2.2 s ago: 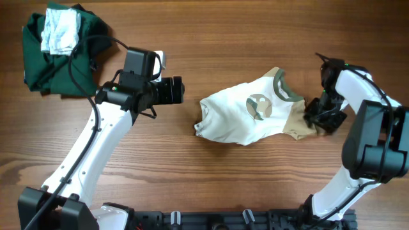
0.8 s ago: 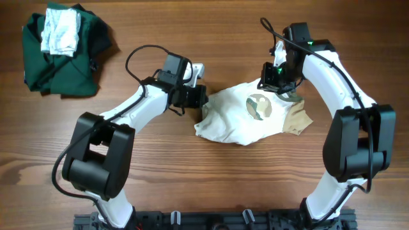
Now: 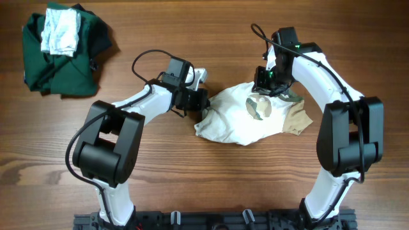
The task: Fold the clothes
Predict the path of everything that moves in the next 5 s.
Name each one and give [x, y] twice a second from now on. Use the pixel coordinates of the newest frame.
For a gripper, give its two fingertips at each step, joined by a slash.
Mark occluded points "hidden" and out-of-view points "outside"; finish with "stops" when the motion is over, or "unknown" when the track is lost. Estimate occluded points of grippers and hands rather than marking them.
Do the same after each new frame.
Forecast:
white baby shirt with tan sleeves: [253, 112] [252, 112] [254, 108] [259, 106] [265, 106] [267, 105] [267, 105] [265, 106] [265, 106] [263, 106] [253, 107]
robot's left gripper: [210, 104]/[210, 104] [208, 104]/[208, 104] [181, 83]/[181, 83] [180, 88]/[188, 88] [221, 98]/[240, 109] [215, 112]/[227, 117] [211, 113]/[218, 116] [194, 121]/[198, 122] [208, 79]/[208, 79] [220, 100]/[220, 100] [208, 105]/[208, 105]
robot's right gripper: [253, 91]/[259, 92] [256, 90]/[261, 92] [267, 86]/[272, 88] [260, 81]/[285, 89] [264, 68]/[293, 77] [267, 67]/[296, 76] stops

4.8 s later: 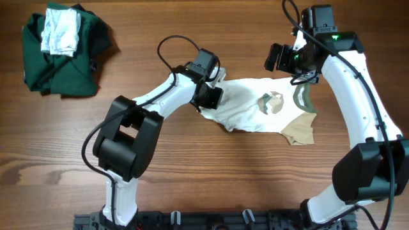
white baby shirt with tan sleeves: [261, 107] [234, 105] [204, 98] [204, 98] [204, 98] [205, 99] [205, 101] [208, 102] [215, 102] [218, 102] [218, 102]
robot's left gripper: [214, 104]/[214, 104] [185, 94]/[185, 94] [155, 95]/[163, 95] [184, 112]/[187, 112] [185, 114]/[185, 114] [179, 116]/[179, 116] [174, 129]/[174, 129] [171, 126]/[178, 126] [171, 113]/[181, 113] [166, 91]/[184, 91] [145, 98]/[163, 94]
robot's right gripper: [267, 65]/[296, 74] [267, 65]/[296, 74] [255, 68]/[280, 75] [239, 96]/[250, 98] [235, 103]/[242, 104] [235, 103]/[242, 105] [234, 104]/[241, 105] [246, 102]/[253, 104] [252, 98]/[268, 103] [246, 89]/[272, 97] [246, 94]/[273, 100]

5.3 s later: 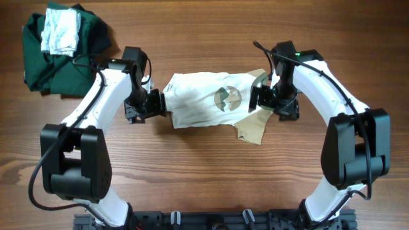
white baby shirt with tan sleeves: [218, 102] [218, 102] [218, 102] [218, 102] [218, 102] [217, 101] [217, 100] [216, 100] [215, 98] [212, 93] [210, 89]
robot's left gripper: [146, 122]/[166, 116] [150, 121]/[173, 115] [157, 120]/[177, 114] [161, 117]/[180, 111] [171, 122]/[189, 117] [181, 118]/[181, 118] [180, 118]/[180, 118] [182, 116]/[183, 116] [176, 111]/[177, 111] [169, 98]/[170, 98] [170, 87]/[173, 87]
robot's right gripper: [251, 112]/[279, 120] [246, 128]/[273, 137] [236, 127]/[263, 136] [236, 126]/[262, 136] [236, 126]/[262, 136] [244, 128]/[251, 131] [246, 128]/[247, 128] [244, 120]/[244, 120] [246, 112]/[246, 112] [243, 97]/[243, 97] [244, 88]/[244, 88]

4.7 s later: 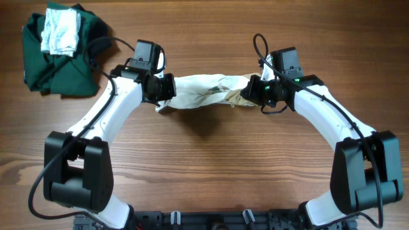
white baby shirt with tan sleeves: [211, 91] [210, 89] [210, 88] [210, 88] [210, 88] [210, 88] [210, 88] [210, 88] [210, 87] [203, 86] [201, 85]
robot's left gripper: [168, 92]/[172, 92] [172, 88]/[173, 88] [174, 81]/[175, 81] [173, 84]/[175, 83] [173, 100]/[178, 99] [180, 103]/[189, 101] [174, 99]/[183, 98] [179, 95]/[179, 95] [183, 75]/[183, 75] [155, 76]/[173, 72] [148, 78]/[176, 71]
robot's right gripper: [242, 93]/[242, 93] [245, 82]/[245, 82] [248, 74]/[248, 74] [239, 70]/[261, 78] [237, 75]/[261, 84] [235, 78]/[259, 85] [235, 79]/[259, 86] [235, 79]/[259, 87] [237, 82]/[261, 90] [237, 82]/[261, 90] [235, 74]/[258, 74]

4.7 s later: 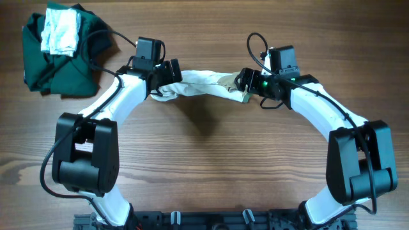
robot's left gripper: [151, 77]/[178, 71] [146, 82]/[174, 75] [146, 84]/[174, 77] [146, 84]/[174, 77] [146, 85]/[174, 78] [148, 85]/[176, 79] [173, 82]/[198, 81] [190, 86]/[197, 86] [183, 74]/[185, 73] [167, 68]/[168, 68] [185, 74]/[188, 74]
robot's right gripper: [236, 81]/[259, 87] [227, 84]/[236, 82] [232, 93]/[232, 93] [229, 93]/[230, 93] [228, 77]/[231, 76] [234, 71]/[240, 69] [226, 60]/[250, 57] [222, 67]/[249, 64] [225, 77]/[252, 75] [226, 80]/[253, 80] [209, 70]/[234, 67]

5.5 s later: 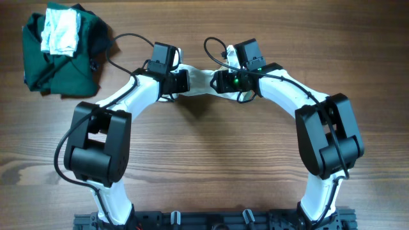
white baby shirt with tan sleeves: [202, 82] [204, 82] [215, 86] [221, 86] [223, 86] [222, 86] [217, 85] stops
robot's left gripper: [185, 83]/[187, 83] [177, 87]/[178, 87] [171, 96]/[172, 96] [158, 97]/[160, 97] [197, 104]/[198, 104] [186, 109]/[187, 109] [155, 101]/[156, 101] [174, 80]/[174, 80] [185, 93]/[186, 93] [162, 89]/[163, 89] [144, 78]/[147, 77]
robot's right gripper: [212, 84]/[226, 82] [235, 85]/[237, 85] [245, 85]/[248, 85] [258, 84]/[261, 84] [256, 83]/[260, 83] [256, 83]/[260, 83] [256, 83]/[260, 83] [256, 83]/[260, 83] [256, 83]/[259, 84] [255, 83]/[259, 83] [249, 83]/[261, 84]

